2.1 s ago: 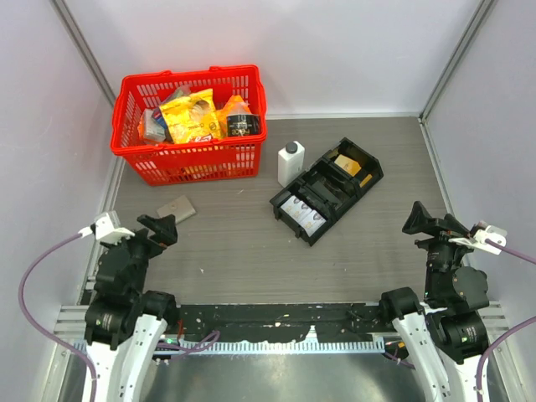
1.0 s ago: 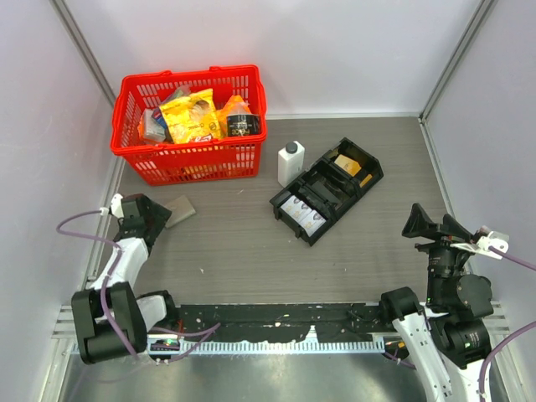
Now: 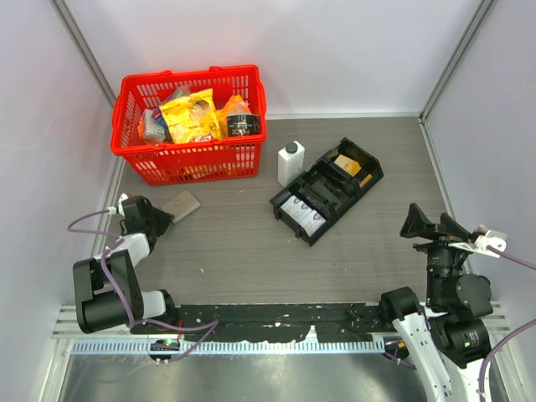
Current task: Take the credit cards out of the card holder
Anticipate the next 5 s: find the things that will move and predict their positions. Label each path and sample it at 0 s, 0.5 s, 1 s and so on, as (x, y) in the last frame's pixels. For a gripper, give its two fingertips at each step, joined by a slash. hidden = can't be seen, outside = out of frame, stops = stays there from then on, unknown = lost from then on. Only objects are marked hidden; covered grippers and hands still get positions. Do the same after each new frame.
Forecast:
grey-beige card holder: (181, 207) (203, 213) (218, 220) (220, 221) (225, 228) (234, 241) (240, 247) (249, 250) (270, 255) stops
robot's left gripper: (170, 218)/(171, 216) (195, 218)/(196, 217) (238, 246)/(239, 246) (211, 221)/(234, 214) (206, 209)/(231, 209) (214, 223)/(238, 221) (219, 235)/(243, 233) (225, 242)/(248, 240) (255, 265)/(277, 264) (255, 239)/(269, 242) (248, 256)/(261, 258)
robot's right gripper: (413, 202)/(442, 211) (386, 197)/(415, 200) (338, 218)/(359, 215) (333, 223)/(354, 218) (333, 225)/(353, 220) (333, 225)/(353, 220) (333, 225)/(352, 220) (332, 225)/(352, 220) (321, 233)/(339, 228) (311, 243)/(328, 237) (293, 266)/(302, 262)

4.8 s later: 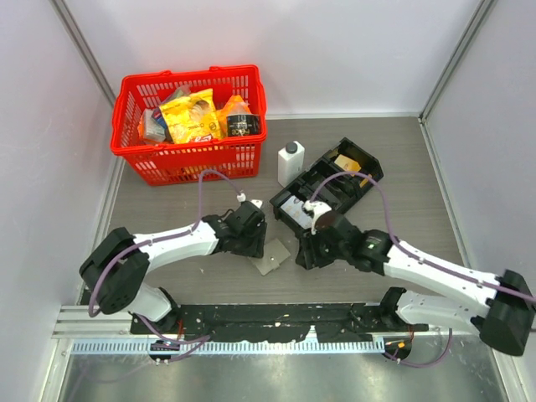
grey-beige card holder: (271, 257) (267, 261) (266, 262) (264, 261) (264, 261) (262, 257) (260, 258) (259, 259) (258, 259) (255, 258) (253, 260)
robot's left gripper: (249, 252)/(262, 254) (248, 268)/(259, 266) (243, 258)/(259, 254) (249, 261)/(264, 258) (253, 262)/(255, 261) (252, 256)/(252, 256) (249, 259)/(249, 259) (248, 261)/(248, 261) (248, 259)/(249, 259) (245, 259)/(245, 259) (243, 261)/(243, 261)
robot's right gripper: (297, 261)/(308, 257) (284, 263)/(293, 259) (273, 255)/(285, 251) (273, 261)/(282, 258) (273, 261)/(281, 259) (265, 253)/(276, 250) (260, 258)/(271, 255) (260, 260)/(268, 258) (265, 256)/(265, 256) (288, 256)/(288, 256) (277, 256)/(288, 253)

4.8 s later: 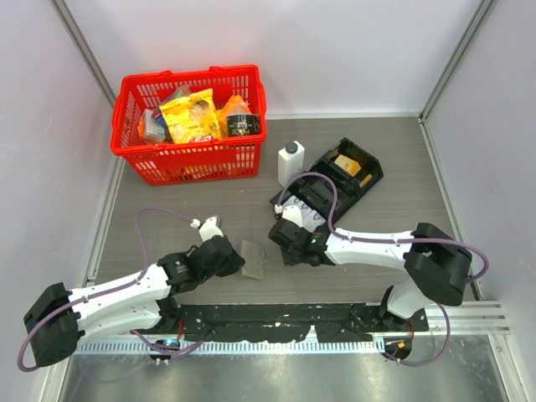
robot's left gripper: (242, 260)/(242, 260) (243, 260)/(243, 260) (243, 260)/(243, 260) (234, 250)/(255, 248) (243, 251)/(273, 254) (241, 255)/(269, 259) (238, 248)/(256, 248) (217, 256)/(244, 254) (243, 248)/(272, 250) (242, 252)/(265, 255) (239, 252)/(252, 253)
robot's right gripper: (286, 256)/(289, 255) (256, 253)/(274, 247) (272, 256)/(274, 255) (283, 258)/(284, 258) stops

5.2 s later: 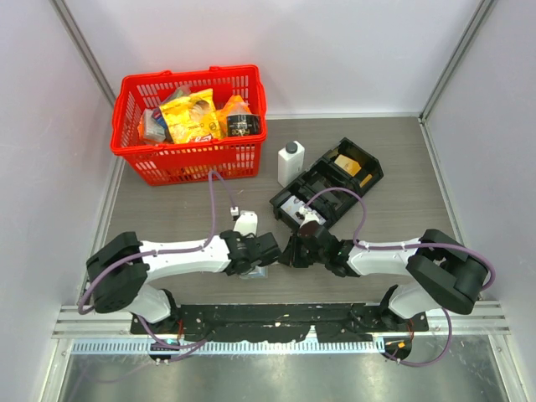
grey-beige card holder: (253, 261) (253, 263) (264, 262) (270, 262) (273, 262) (272, 262) (270, 263) (268, 263) (271, 262) (275, 262) (276, 262)
robot's left gripper: (233, 258)/(243, 258) (235, 263)/(239, 262) (254, 261)/(257, 261) (258, 262)/(260, 262) (261, 263)/(262, 262) (242, 266)/(259, 259) (228, 261)/(240, 254) (234, 260)/(245, 255) (244, 253)/(254, 250) (251, 249)/(260, 246) (252, 253)/(261, 250)
robot's right gripper: (280, 259)/(281, 259) (282, 254)/(287, 254) (270, 247)/(276, 246) (274, 257)/(283, 257) (270, 260)/(278, 260) (257, 253)/(265, 252) (246, 256)/(255, 255) (243, 258)/(254, 256) (248, 251)/(258, 249) (254, 247)/(257, 246) (251, 256)/(253, 256)

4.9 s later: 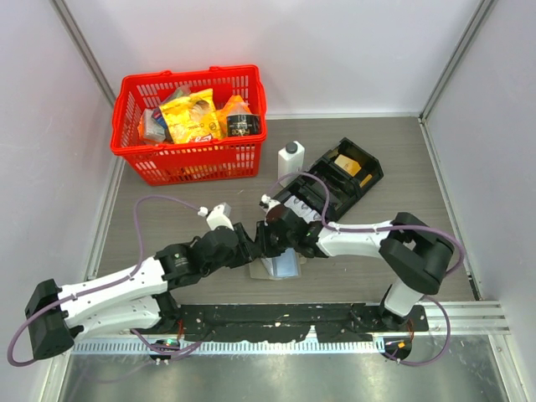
robot's left gripper: (252, 252)/(261, 249) (257, 248)/(265, 245) (276, 241)/(285, 239) (284, 240)/(294, 239) (272, 249)/(281, 249) (255, 258)/(264, 258) (249, 265)/(256, 265) (250, 265)/(256, 265) (252, 265)/(258, 264) (253, 265)/(258, 264) (242, 259)/(247, 257)
robot's right gripper: (251, 255)/(253, 254) (250, 249)/(257, 248) (280, 224)/(288, 223) (303, 243)/(310, 243) (300, 247)/(305, 247) (293, 255)/(300, 255) (283, 257)/(292, 255) (283, 261)/(291, 259) (281, 263)/(290, 261) (270, 264)/(278, 262) (252, 274)/(261, 271)

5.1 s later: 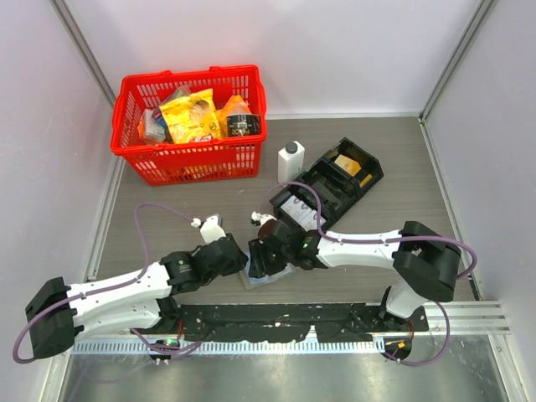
robot's left gripper: (241, 258)/(247, 256) (233, 263)/(243, 260) (233, 267)/(242, 265) (235, 267)/(243, 265) (237, 267)/(244, 265) (241, 266)/(247, 265) stops
robot's right gripper: (250, 275)/(260, 271) (245, 278)/(255, 274) (253, 266)/(264, 262) (272, 265)/(286, 261) (271, 267)/(284, 263) (263, 266)/(274, 263) (278, 264)/(292, 260) (275, 264)/(289, 260) (276, 263)/(290, 260) (277, 264)/(291, 260) (270, 266)/(283, 263)

